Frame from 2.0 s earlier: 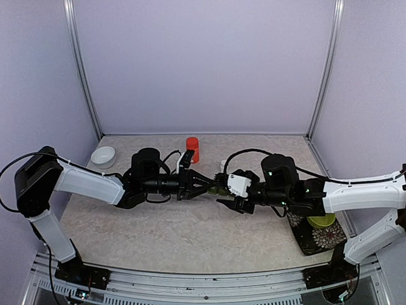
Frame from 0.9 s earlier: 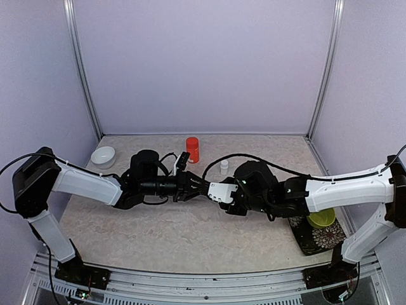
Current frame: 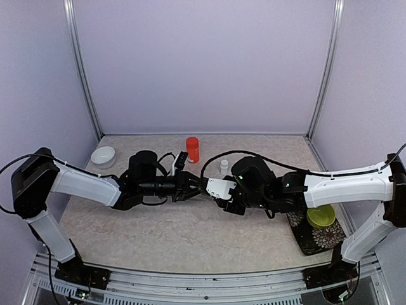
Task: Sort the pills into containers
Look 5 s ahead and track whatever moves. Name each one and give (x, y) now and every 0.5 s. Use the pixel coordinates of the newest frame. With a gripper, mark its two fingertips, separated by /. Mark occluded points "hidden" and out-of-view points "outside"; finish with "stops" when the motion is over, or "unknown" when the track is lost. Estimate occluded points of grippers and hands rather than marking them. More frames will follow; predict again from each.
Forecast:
robot's right gripper: (215, 199)/(219, 186) (211, 201)/(216, 182) (213, 200)/(216, 187) (212, 201)/(215, 189) (213, 200)/(216, 188) (213, 201)/(217, 187) (211, 207)/(215, 186) (210, 205)/(214, 185) (209, 208)/(213, 190) (210, 204)/(212, 193) (211, 203)/(214, 192)

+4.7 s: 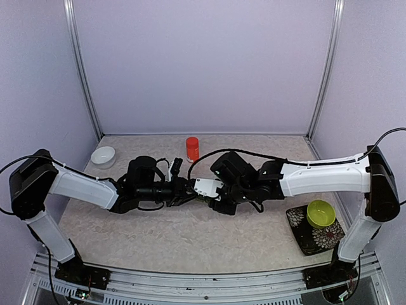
green pill organizer: (209, 198) (209, 198) (209, 198) (209, 198) (209, 198) (210, 198) (213, 199) (213, 199) (208, 201) (201, 202) (202, 200)
robot's left gripper: (200, 193)/(202, 191) (200, 191)/(203, 188) (199, 193)/(202, 190) (199, 193)/(202, 191) (199, 193)/(202, 191) (201, 195)/(203, 193) (201, 196)/(204, 194) (202, 196)/(205, 194) (197, 199)/(200, 196) (191, 201)/(194, 197) (190, 199)/(195, 193)
robot's right gripper: (209, 205)/(212, 194) (211, 203)/(214, 191) (208, 205)/(213, 189) (210, 201)/(216, 185) (208, 201)/(214, 184) (213, 185)/(222, 167) (214, 187)/(224, 170) (215, 187)/(225, 170) (221, 172)/(236, 154) (223, 178)/(239, 159) (229, 176)/(245, 159)

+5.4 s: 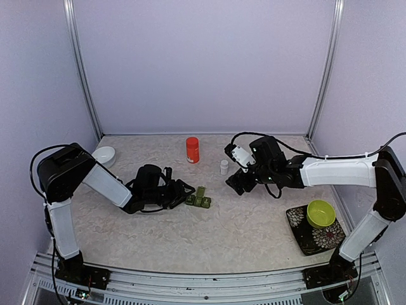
robot's left gripper: (186, 198)/(194, 190) (179, 195)/(191, 186) (180, 189)/(186, 186) (190, 196)/(193, 195) (193, 194)/(196, 193) (194, 194)/(197, 193) (195, 194)/(199, 193) (194, 193)/(198, 191) (194, 177)/(201, 174) (184, 176)/(198, 170) (181, 180)/(195, 174)
robot's right gripper: (227, 182)/(243, 166) (225, 179)/(241, 166) (213, 183)/(216, 180) (206, 196)/(208, 194) (203, 200)/(205, 199) (202, 201)/(203, 200) (202, 202)/(203, 201) (202, 199)/(203, 198) (201, 189)/(207, 183) (222, 162)/(234, 156) (221, 169)/(233, 164)

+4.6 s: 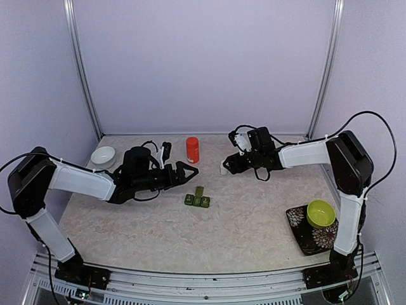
small white pill bottle: (224, 167) (224, 167) (226, 168) (223, 191) (226, 197) (230, 203) (232, 206) (232, 206) hidden hidden hidden
robot's left gripper: (183, 177)/(197, 171) (180, 180)/(195, 174) (180, 180)/(195, 174) (180, 181)/(195, 176) (183, 183)/(200, 180) (196, 172)/(216, 173) (214, 180)/(234, 189) (220, 189)/(239, 200) (221, 196)/(237, 206) (224, 201)/(233, 207) (224, 200)/(235, 207)
robot's right gripper: (224, 165)/(236, 159) (221, 169)/(231, 164) (223, 171)/(227, 169) (219, 194)/(223, 189) (228, 210)/(233, 204) (229, 204)/(243, 188) (262, 174)/(285, 166) (261, 180)/(285, 173) (259, 183)/(283, 176) (258, 185)/(281, 178) (256, 187)/(279, 179)

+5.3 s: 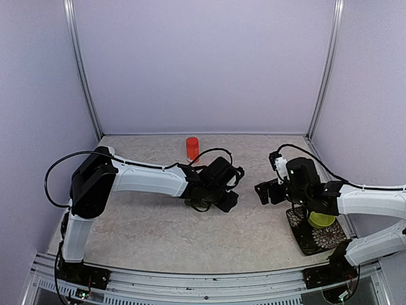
small white pill bottle: hidden hidden (223, 184) (231, 186) (235, 188) (234, 189) (234, 187) (236, 181) (235, 178) (241, 176) (232, 176)
robot's left gripper: (226, 198)/(236, 204) (227, 198)/(233, 202) (221, 176)/(227, 180) (227, 178)/(229, 184) (231, 180)/(232, 187) (231, 180)/(233, 188) (232, 182)/(234, 190) (233, 183)/(235, 190) (235, 172)/(243, 175) (226, 157)/(239, 162) (235, 166)/(245, 172)
robot's right gripper: (256, 188)/(278, 180) (253, 190)/(275, 181) (240, 193)/(249, 177) (243, 192)/(241, 173) (238, 197)/(232, 186) (238, 196)/(231, 187) (235, 196)/(230, 190) (235, 197)/(231, 191) (233, 185)/(234, 177) (237, 182)/(238, 175) (229, 183)/(231, 177)

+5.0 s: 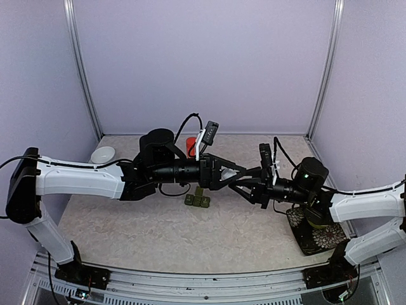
small white pill bottle: (232, 177) (235, 172) (238, 168) (240, 168) (239, 174) stops
robot's left gripper: (235, 166)/(245, 172) (235, 166)/(246, 172) (232, 166)/(243, 172) (225, 160)/(236, 166) (227, 163)/(235, 168) (228, 164)/(235, 168) (227, 164)/(235, 168) (227, 166)/(234, 169) (228, 166)/(233, 168) (224, 166)/(231, 165) (228, 162)/(236, 163)
robot's right gripper: (229, 184)/(231, 177) (229, 179)/(232, 173) (235, 172)/(238, 167) (236, 175)/(239, 169) (233, 181)/(235, 174) (233, 181)/(235, 175) (233, 181)/(235, 175) (233, 181)/(235, 175) (233, 181)/(235, 174) (236, 179)/(240, 172) (234, 182)/(237, 175)

